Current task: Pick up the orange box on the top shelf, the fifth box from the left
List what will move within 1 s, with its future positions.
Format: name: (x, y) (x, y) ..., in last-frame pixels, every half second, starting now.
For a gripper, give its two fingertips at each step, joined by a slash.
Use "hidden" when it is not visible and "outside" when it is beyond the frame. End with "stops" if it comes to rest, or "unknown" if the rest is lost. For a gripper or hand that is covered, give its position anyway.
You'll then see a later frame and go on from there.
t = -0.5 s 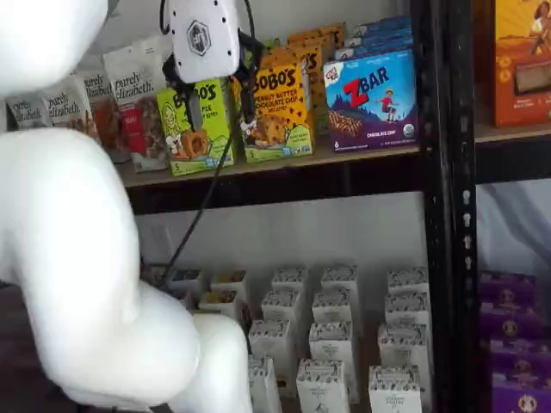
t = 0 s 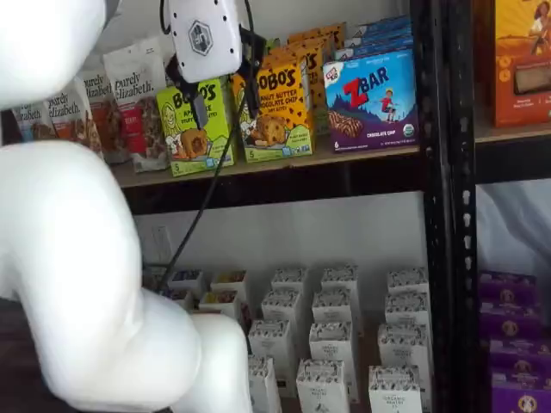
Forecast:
gripper: (207, 122)/(255, 113) (219, 111)/(266, 102) (239, 89)/(283, 82)

